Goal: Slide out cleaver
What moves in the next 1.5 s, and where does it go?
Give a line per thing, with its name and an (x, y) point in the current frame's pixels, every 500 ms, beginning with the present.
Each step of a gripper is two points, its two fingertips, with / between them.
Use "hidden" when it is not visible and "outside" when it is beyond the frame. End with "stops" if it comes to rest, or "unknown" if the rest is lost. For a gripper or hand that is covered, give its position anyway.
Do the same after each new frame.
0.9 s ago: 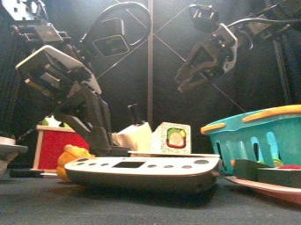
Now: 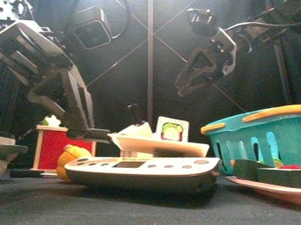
cleaver with black handle: (149, 144) (138, 128) (132, 112) (132, 105)
toy sushi roll: (170, 132) (178, 140) (182, 145) (182, 145)
left gripper: (85, 139)/(76, 134) (71, 125)/(65, 119) (65, 113)/(60, 105) (67, 106)/(63, 98)

